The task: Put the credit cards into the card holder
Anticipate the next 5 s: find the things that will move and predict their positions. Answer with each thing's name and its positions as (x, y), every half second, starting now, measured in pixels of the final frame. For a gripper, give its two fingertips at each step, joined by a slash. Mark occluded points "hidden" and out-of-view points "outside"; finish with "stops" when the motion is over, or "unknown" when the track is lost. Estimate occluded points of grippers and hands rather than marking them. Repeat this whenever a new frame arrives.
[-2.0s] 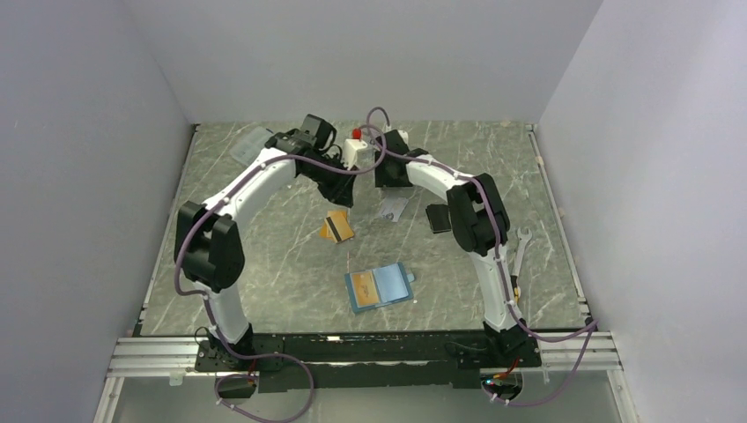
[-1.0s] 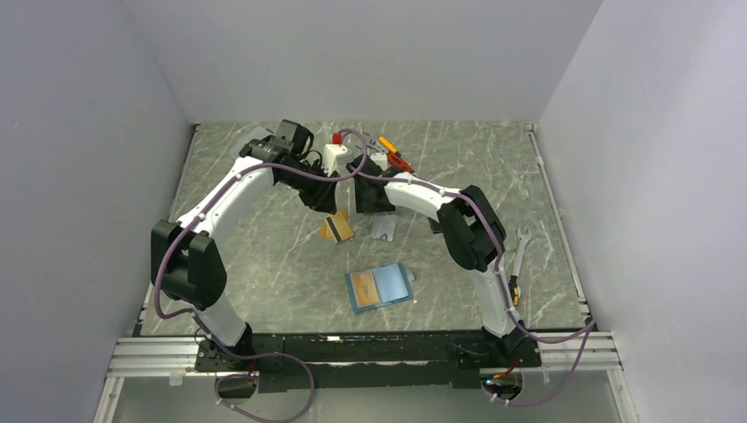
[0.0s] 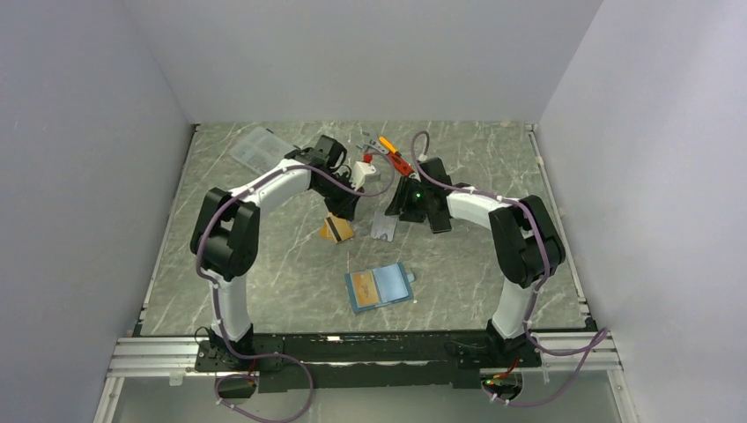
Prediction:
robot's left gripper: (353, 217)/(354, 219) (373, 219)/(373, 221) (373, 223)/(374, 225) (378, 225)/(378, 227) (377, 229)/(377, 231) (372, 236)/(372, 238) (371, 238)/(371, 239) (371, 238)/(371, 239) (371, 240)/(372, 240) (366, 233)/(367, 234) (349, 182)/(360, 202)
robot's right gripper: (387, 213)/(400, 218) (395, 220)/(403, 225) (391, 222)/(399, 227) (393, 224)/(399, 228) (393, 223)/(399, 228) (393, 223)/(400, 228) (396, 226)/(403, 231) (381, 237)/(386, 241) (380, 236)/(384, 240) stops

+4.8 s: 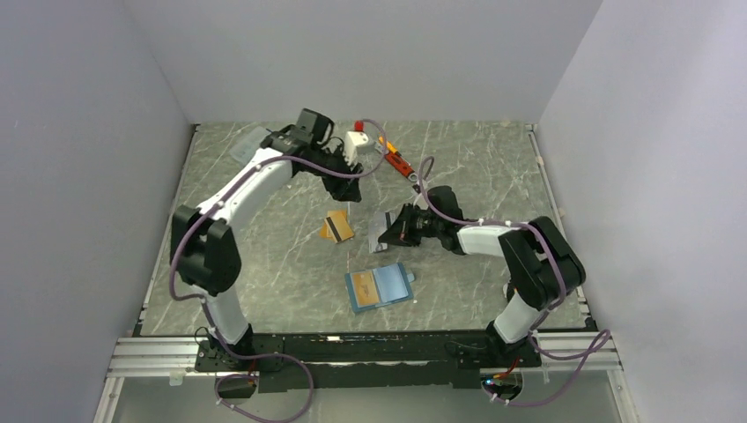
silver credit card: (381, 231) (376, 218) (369, 208) (361, 207) (361, 205) (365, 202) (364, 202) (359, 207) (358, 208) (379, 221) (401, 257)
robot's left gripper: (355, 187)/(361, 200) (350, 196)/(356, 204) (356, 205)/(355, 211) (359, 203)/(357, 208) (360, 201)/(357, 206) (360, 200)/(358, 205) (359, 202)/(358, 204) (356, 205)/(356, 205) (356, 205)/(356, 206) (360, 212)/(361, 221) (364, 284)/(363, 296)
robot's right gripper: (379, 239)/(379, 239) (381, 218)/(381, 218) (375, 209)/(375, 209) (364, 212)/(365, 212) (366, 209)/(366, 209) (371, 206)/(371, 206) (371, 207)/(371, 207) (362, 211)/(363, 210) (359, 209)/(359, 209) (378, 220)/(378, 220) (403, 264)/(403, 264)

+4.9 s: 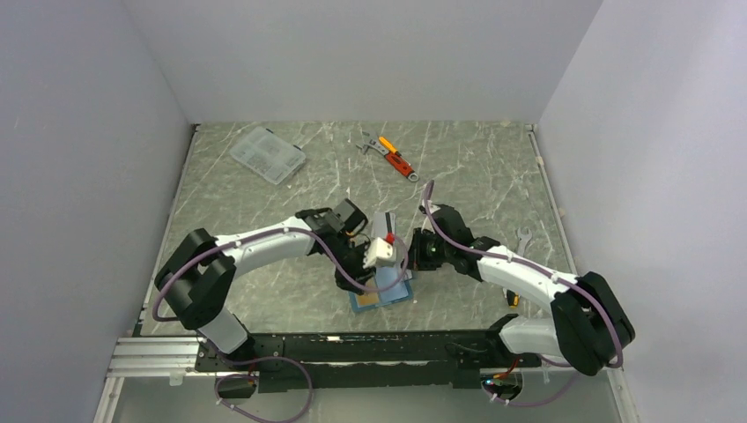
silver credit card: (400, 256) (406, 263) (410, 266) (409, 270) (407, 276) (406, 281) (407, 284) stops
robot's left gripper: (364, 282)/(363, 293) (367, 301)/(364, 311) (359, 294)/(357, 302) (358, 279)/(355, 292) (354, 268)/(353, 279) (352, 271)/(351, 281) stops
robot's right gripper: (402, 265)/(403, 265) (410, 263)/(410, 263) (412, 265)/(412, 265) (404, 267)/(404, 267) (405, 277)/(405, 277) (408, 285)/(408, 285) (408, 288)/(408, 288) stops

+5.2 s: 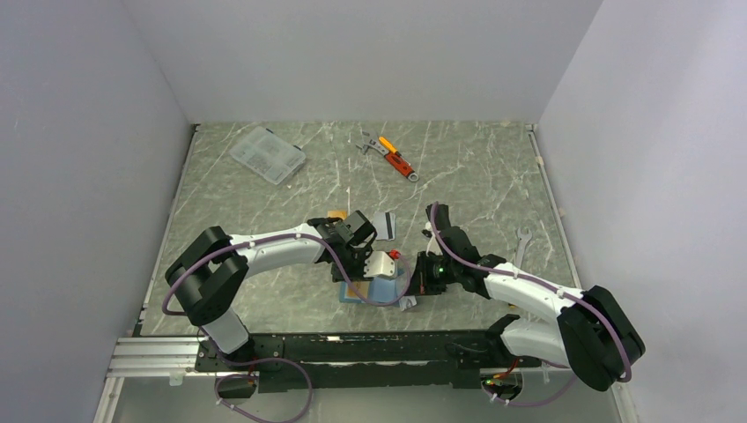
silver credit card: (406, 291) (405, 292) (398, 284) (392, 276) (386, 270) (382, 270) (384, 276) (384, 282) (383, 285) stops
robot's right gripper: (405, 292)/(405, 292) (404, 294)/(405, 294) (401, 289)/(401, 289) (390, 282)/(390, 282) (381, 280)/(381, 280) (377, 279)/(377, 279) (381, 280)/(381, 280) (382, 284)/(382, 284) (380, 286)/(380, 286) (378, 283)/(378, 283) (376, 280)/(376, 280)

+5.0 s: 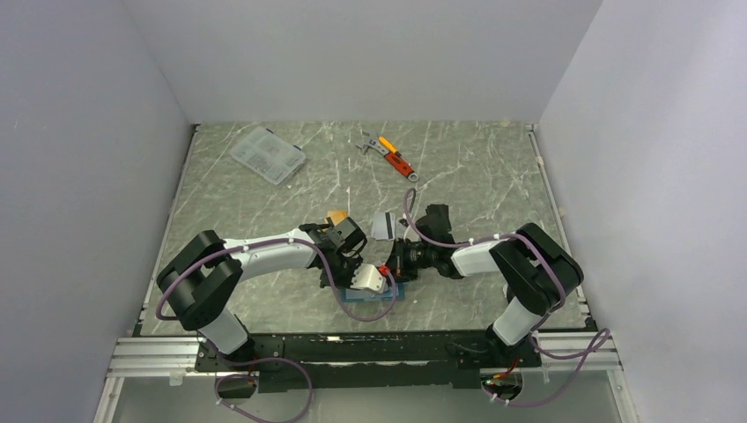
silver credit card: (378, 284) (372, 284) (370, 284) (370, 284) (370, 284) (368, 284) (364, 284) stops

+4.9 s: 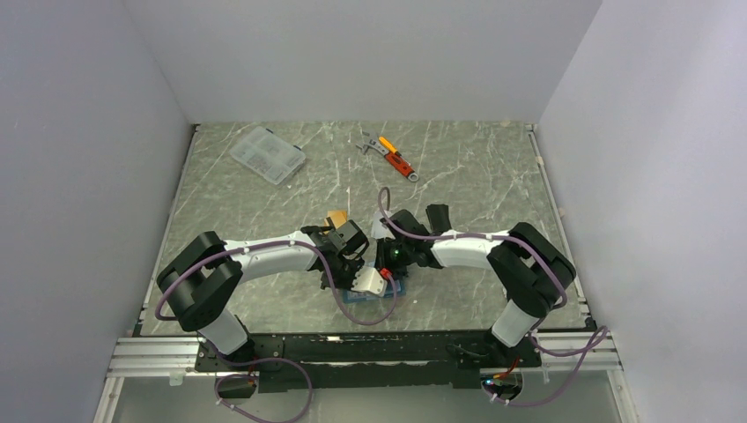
robot's left gripper: (342, 287)/(342, 288) (342, 287)/(342, 287) (342, 287)/(341, 287) (334, 289)/(333, 290) (342, 262)/(339, 274) (363, 244)/(363, 250) (376, 242)/(375, 245) (365, 259)/(365, 262) (371, 229)/(372, 238) (354, 187)/(364, 219) (332, 181)/(346, 211)
robot's right gripper: (370, 282)/(370, 282) (374, 275)/(375, 275) (368, 276)/(368, 276) (381, 251)/(381, 251) (393, 267)/(394, 267) (417, 206)/(425, 209) (438, 206)/(448, 210) (440, 207)/(453, 213) (438, 211)/(452, 217) (437, 207)/(452, 214) (420, 215)/(436, 220)

